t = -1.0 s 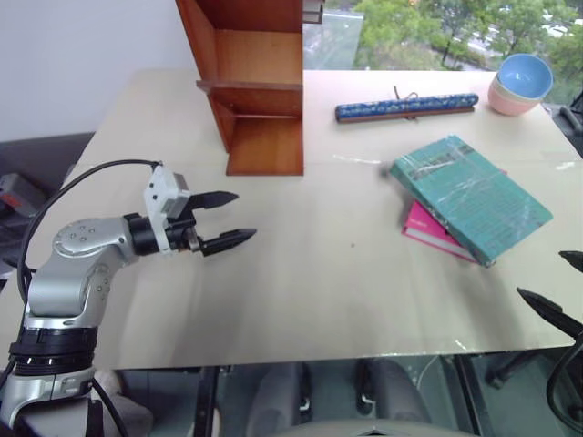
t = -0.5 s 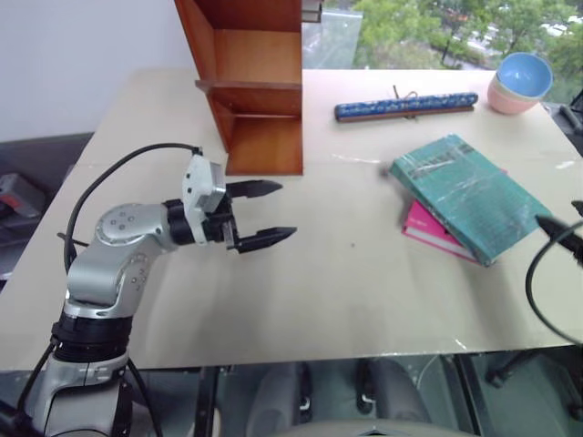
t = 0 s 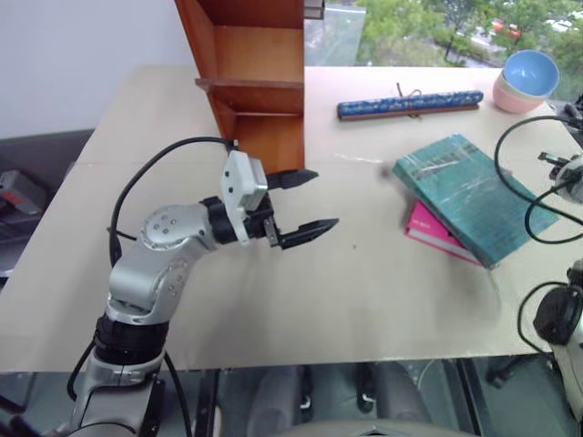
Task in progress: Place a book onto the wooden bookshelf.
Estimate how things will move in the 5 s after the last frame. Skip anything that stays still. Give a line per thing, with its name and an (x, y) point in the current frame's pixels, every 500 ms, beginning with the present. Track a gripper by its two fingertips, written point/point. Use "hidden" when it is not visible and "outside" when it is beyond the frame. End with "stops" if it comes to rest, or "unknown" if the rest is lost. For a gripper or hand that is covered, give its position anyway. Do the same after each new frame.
teal hardcover book: (475, 198) (453, 196) (445, 196) (450, 198) (454, 198) (457, 198) (462, 130) (342, 2) (293, 62) (282, 71) (286, 73)
left gripper: (319, 174)/(339, 220) (314, 184)/(336, 228) (325, 198)/(343, 223) (362, 215)/(373, 206) (418, 211)/(429, 193) (416, 207)/(420, 197) (414, 155)/(418, 143) (326, 1)/(330, 13) (270, 52)/(271, 66) (261, 54)/(258, 73) (287, 127)/(306, 156)
right gripper: (552, 205)/(541, 165) (518, 210)/(511, 178) (487, 222)/(502, 197) (464, 263)/(507, 232) (454, 249)/(504, 218) (453, 247)/(505, 218) (454, 218)/(511, 186) (452, 177)/(507, 146) (435, 160)/(489, 126) (435, 178)/(485, 136) (432, 206)/(473, 164)

